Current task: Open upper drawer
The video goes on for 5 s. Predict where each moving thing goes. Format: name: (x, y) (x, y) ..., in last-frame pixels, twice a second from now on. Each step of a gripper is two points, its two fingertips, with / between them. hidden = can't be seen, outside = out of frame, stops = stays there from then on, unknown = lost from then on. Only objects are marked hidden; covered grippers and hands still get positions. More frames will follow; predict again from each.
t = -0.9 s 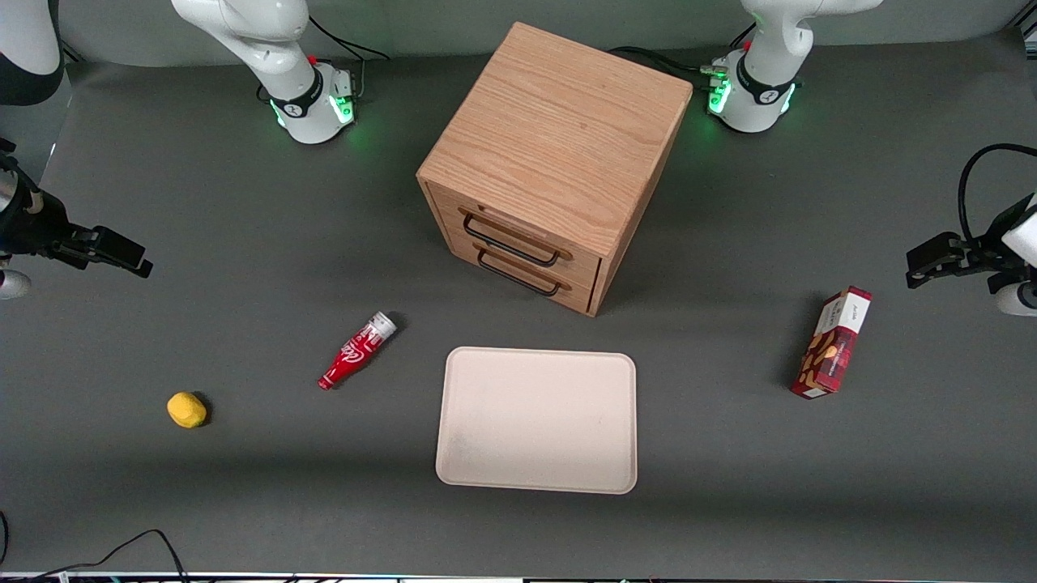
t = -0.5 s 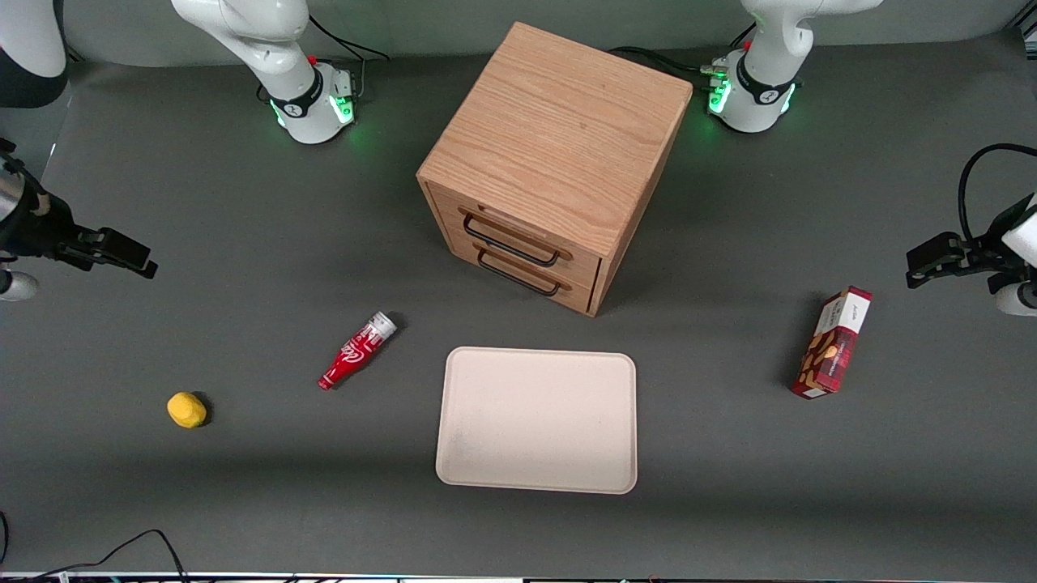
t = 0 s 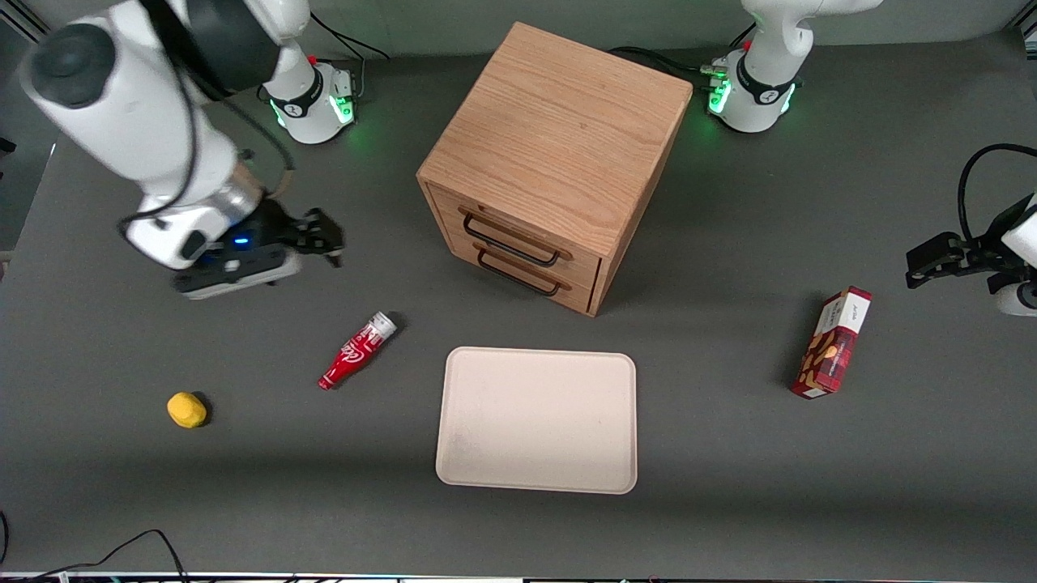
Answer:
wooden upper drawer with black handle: (548, 177) (548, 177) (548, 177) (548, 177) (548, 177) (526, 212) (497, 259) (480, 286) (473, 297) stops
gripper: (278, 280)/(338, 263) (412, 274)/(461, 235) (466, 264)/(501, 221) (475, 279)/(504, 235) (479, 294)/(507, 250) (450, 335)/(481, 292) (405, 391)/(442, 349) (375, 417)/(418, 378) (376, 419)/(419, 380) (366, 430)/(412, 393) (334, 428)/(384, 391)

